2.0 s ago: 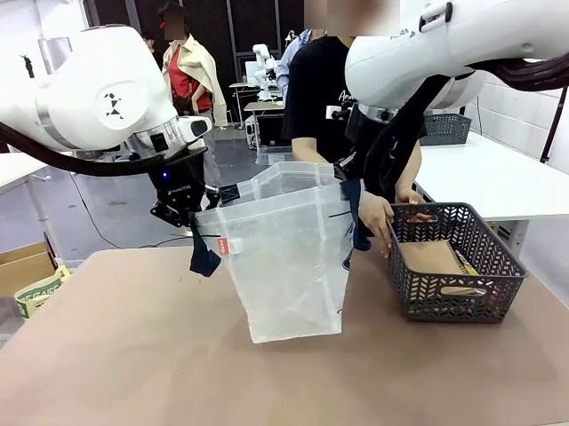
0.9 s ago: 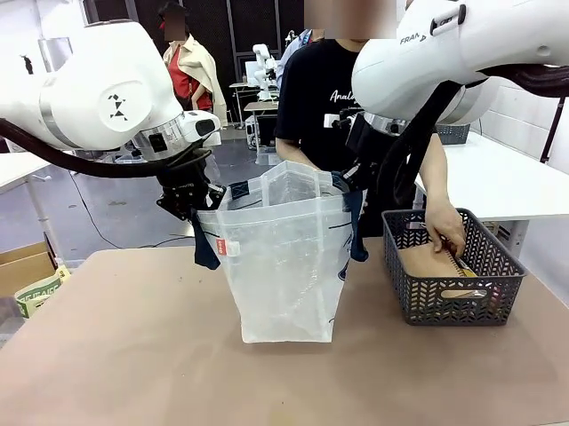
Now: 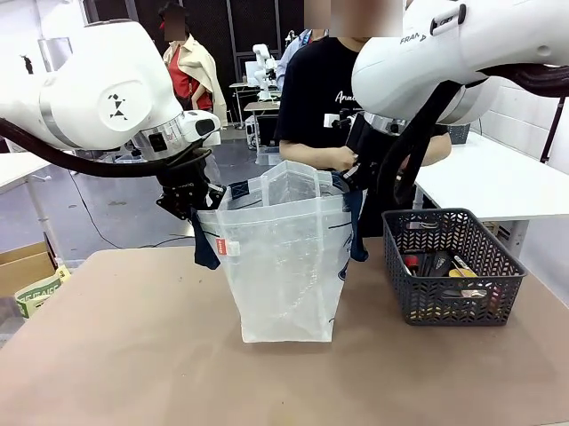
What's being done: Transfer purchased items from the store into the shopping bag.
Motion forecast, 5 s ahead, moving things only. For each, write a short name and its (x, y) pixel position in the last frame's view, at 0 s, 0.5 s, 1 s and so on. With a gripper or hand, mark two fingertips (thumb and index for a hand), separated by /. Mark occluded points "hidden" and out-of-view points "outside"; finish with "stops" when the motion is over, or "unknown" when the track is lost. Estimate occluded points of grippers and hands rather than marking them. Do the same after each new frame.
brown spiral notebook: (378, 182) (348, 178) (338, 178) hidden hidden (326, 180) (289, 121) (277, 153) (286, 189) (288, 220) (279, 272)
black scissors: (426, 272) (426, 272) (426, 272) (426, 272) (426, 272) (428, 272) (443, 215) (430, 151) (427, 166) (425, 164) (417, 160)
pale yellow tape roll: (460, 278) (461, 279) (463, 278) (460, 275) (450, 273) (440, 268) (434, 221) (414, 157) (409, 162) (409, 159) (406, 153)
yellow utility knife: (475, 281) hidden hidden (472, 285) (476, 284) (479, 287) (486, 297) stops
hand on the left: (358, 157)/(357, 170) (341, 162)/(335, 172) (334, 166)/(328, 175) (334, 168)/(326, 178) (331, 168)/(324, 178) (325, 167)/(315, 177) (271, 98)/(282, 109) (266, 118)/(248, 126) (270, 165)/(249, 174) (274, 196)/(255, 206) (277, 173)/(265, 185)
hand on the right: (385, 161)/(378, 172) (444, 255)/(458, 262) (457, 271)/(479, 280) (451, 263)/(465, 273) (429, 274)/(445, 281) (430, 272)/(442, 280) (430, 217)/(442, 230) (412, 160)/(421, 171) (405, 165)/(418, 174) (405, 162)/(418, 172) (402, 158)/(415, 169)
robot's left gripper: (210, 234)/(209, 234) (210, 234)/(209, 234) (210, 234)/(209, 234) (210, 234)/(209, 234) (217, 232)/(216, 232) (222, 231)/(221, 231) (223, 229)/(223, 229) (226, 229)/(226, 229) (222, 230)/(222, 230) (217, 230)/(216, 230) (214, 230)/(214, 230)
robot's right gripper: (351, 211)/(351, 211) (351, 211)/(351, 211) (351, 211)/(351, 211) (351, 211)/(351, 211) (351, 212)/(350, 212) (353, 220)/(352, 220) (352, 218)/(351, 218) (352, 218)/(351, 218) (353, 220)/(353, 220) stops

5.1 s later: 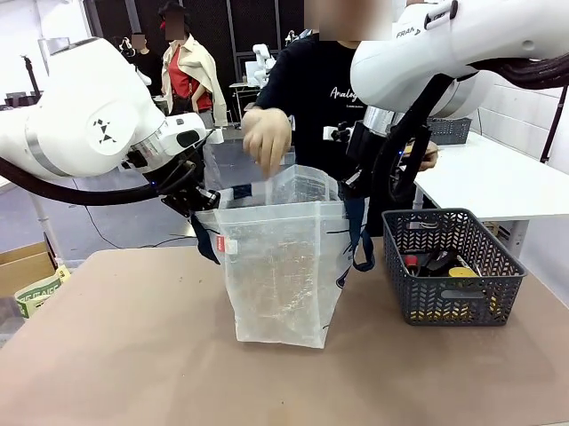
black scissors: (415, 159) (321, 119) (285, 154) (282, 211) (284, 236) hidden hidden hidden hidden hidden hidden
pale yellow tape roll: (405, 152) (325, 106) (271, 153) (281, 202) (291, 272) (298, 319) stops
yellow and black tool: (436, 311) (436, 311) (436, 311) (436, 311) (436, 311) (436, 311) (438, 309) (441, 295) (439, 270) (425, 259) (401, 198)
black stapler: (440, 264) (440, 264) (440, 264) (440, 264) (440, 264) (440, 264) (440, 264) (442, 264) (446, 264) (445, 252) (444, 210)
hand on the left: (277, 165)/(268, 178) (290, 166)/(279, 178) (291, 171)/(280, 184) (291, 175)/(280, 188) (299, 176)/(289, 189) (353, 179)/(351, 198) (415, 232)/(416, 250) (446, 277)/(443, 291) (444, 265)/(435, 279) (429, 255)/(421, 268) (412, 195)/(402, 210)
hand on the right: (402, 157)/(414, 168) (327, 100)/(321, 116) (265, 138)/(279, 154) (275, 201)/(290, 206) (289, 173)/(300, 183) (373, 199)/(397, 215) (429, 253)/(453, 269) (439, 261)/(451, 273) (442, 260)/(457, 270) (430, 242)/(453, 255) (435, 205)/(454, 218)

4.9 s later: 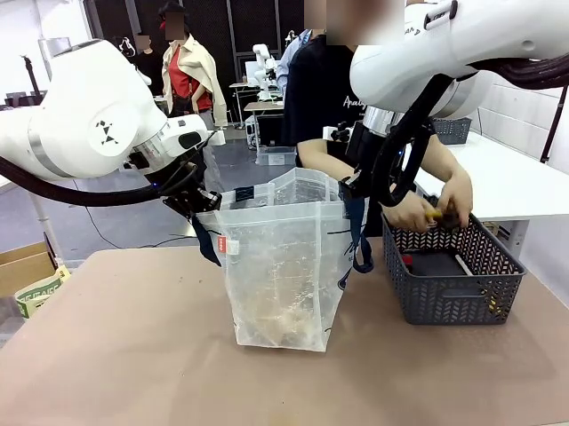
yellow and black tool: (423, 214) (311, 133) (272, 176) (273, 327) (278, 326) (278, 326) (279, 327) stops
black stapler: (449, 218) (424, 175) (405, 160) hidden (284, 142) (278, 193) (287, 252) (289, 312) stops
hand on the left: (433, 211)/(424, 228) (328, 131)/(314, 136) (279, 140)/(272, 159) (308, 141)/(288, 185) (281, 153)/(282, 170) outside (296, 168)/(287, 182) (317, 163)/(310, 177) (375, 201)/(377, 212) (403, 251)/(416, 258) (405, 260)/(417, 265)
hand on the right: (439, 214)/(461, 226) (418, 172)/(427, 186) (401, 159)/(405, 172) outside (278, 130)/(293, 155) (267, 185)/(291, 198) (276, 209)/(293, 222) (326, 185)/(338, 200) (414, 216)/(425, 228) (424, 250)/(435, 258) (425, 255)/(436, 261)

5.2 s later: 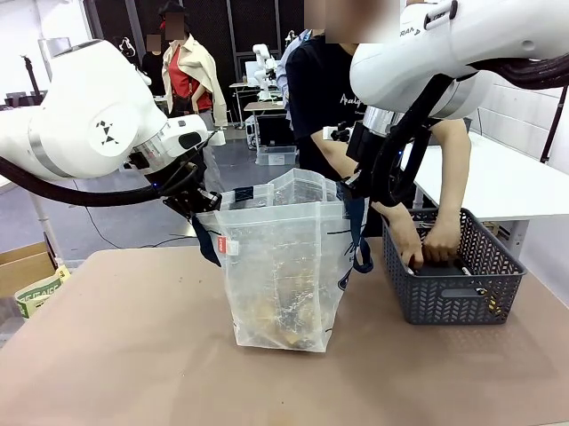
red and black tool: (409, 262) (415, 213) (366, 176) (346, 172) (333, 172) (312, 164) (299, 157) hidden hidden hidden hidden
white marker pen: (468, 272) (468, 272) hidden hidden (461, 209) (396, 172) (327, 154) (291, 190) (284, 222) hidden hidden
yellow utility knife: (486, 297) (486, 297) (486, 297) (486, 297) (464, 232) (390, 175) (316, 155) (282, 194) (281, 226) hidden hidden
hand on the left: (406, 264)/(418, 267) (420, 210)/(415, 225) (370, 171)/(360, 187) (351, 164)/(340, 179) (339, 167)/(327, 179) (321, 162)/(307, 175) (301, 146)/(286, 164) (292, 135)/(282, 152) (300, 157)/(295, 169) (309, 188)/(300, 203) outside
hand on the right: (425, 256)/(437, 262) (453, 266)/(471, 269) (445, 269)/(470, 274) (458, 277)/(483, 282) (456, 223)/(472, 232) (393, 169)/(397, 181) (323, 147)/(326, 161) (284, 181)/(298, 194) (294, 185)/(305, 194) (342, 147)/(350, 158) (405, 214)/(413, 224)

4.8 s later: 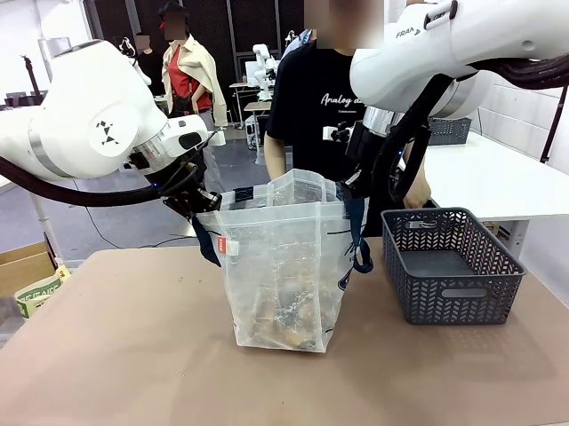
translucent shopping bag: (283, 257) (283, 257) (283, 257) (283, 257) (283, 257) (283, 257) (284, 259) (284, 261) (285, 267) stops
dark gray plastic basket: (453, 266) (453, 266) (453, 266) (453, 266) (454, 234) (457, 187) (476, 173) (498, 167) (505, 168) stops
hand on the left: outside outside outside outside outside (380, 187)/(382, 206) (445, 165)/(449, 182) (492, 167)/(486, 180) (492, 156)/(502, 174) (411, 211)/(418, 221) outside
hand on the right: (405, 201)/(415, 210) (406, 221)/(413, 230) (412, 217)/(419, 228) (424, 205)/(427, 224) (424, 192)/(418, 204) (412, 153)/(418, 162) (426, 147)/(436, 156) (447, 148)/(459, 154) (462, 146)/(470, 153) (408, 177)/(407, 187) outside
robot's left gripper: (216, 232)/(215, 232) (216, 232)/(215, 232) (216, 232)/(215, 232) (216, 232)/(215, 232) (216, 232)/(215, 232) (216, 232)/(215, 232) (219, 231)/(218, 231) (233, 224)/(233, 224) (252, 221)/(251, 221) (253, 222)/(252, 222) (245, 230)/(244, 230)
robot's right gripper: (354, 223)/(354, 223) (354, 223)/(354, 223) (354, 223)/(354, 223) (354, 223)/(354, 223) (354, 223)/(354, 223) (354, 223)/(354, 223) (349, 221)/(349, 221) (331, 218)/(331, 218) (309, 217)/(309, 217) (307, 217)/(307, 217) (307, 222)/(306, 222)

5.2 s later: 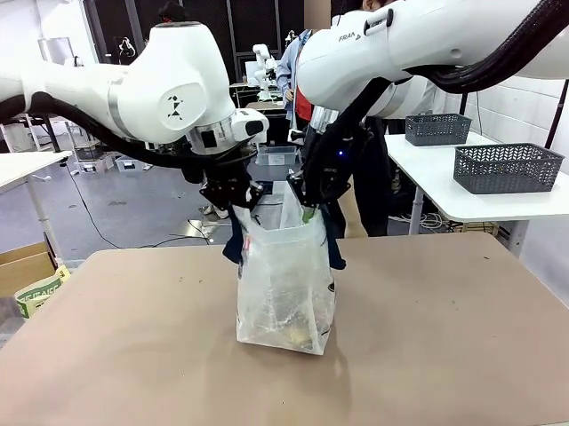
dark gray plastic basket: (438, 130) (438, 130) (438, 130) (431, 135) (447, 147) (462, 150) (472, 150) stops
hand on the right: outside outside (422, 116)/(426, 130) (425, 125)/(426, 134) (432, 138)/(432, 146) (445, 139)/(440, 150) (457, 138)/(446, 150) outside outside outside outside
robot's left gripper: (245, 227)/(244, 227) (247, 227)/(247, 227) (257, 229)/(256, 229) (264, 229)/(263, 229) (266, 228)/(265, 227) (277, 221)/(259, 220) (287, 209)/(252, 207) (296, 200)/(257, 201) (301, 200)/(263, 202) (303, 198)/(265, 201) (301, 207)/(262, 209)
robot's right gripper: (307, 224)/(307, 224) (307, 223)/(307, 223) (303, 222)/(303, 222) (293, 221)/(292, 220) (289, 220)/(288, 220) stops

